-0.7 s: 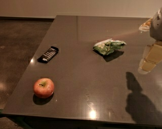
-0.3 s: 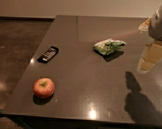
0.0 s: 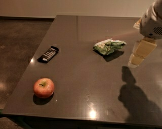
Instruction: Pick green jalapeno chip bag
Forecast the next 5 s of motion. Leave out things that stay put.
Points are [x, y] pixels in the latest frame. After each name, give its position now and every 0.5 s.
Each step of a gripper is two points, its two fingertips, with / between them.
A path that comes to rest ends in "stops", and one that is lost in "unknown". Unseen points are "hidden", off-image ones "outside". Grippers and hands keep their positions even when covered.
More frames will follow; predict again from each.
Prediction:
green jalapeno chip bag: [109, 47] [109, 47] [109, 47] [109, 47] [109, 47] [109, 47] [110, 46] [112, 45] [114, 44] [117, 43] [119, 40]
robot gripper: [135, 26]/[132, 66] [132, 25]/[123, 59] [129, 26]/[118, 56] [124, 29]/[114, 57] [120, 31]/[111, 57] [115, 34]/[109, 58] [113, 38]/[109, 52] [111, 41]/[111, 46] [111, 38]/[111, 41] [111, 35]/[113, 37] [114, 29]/[116, 31]

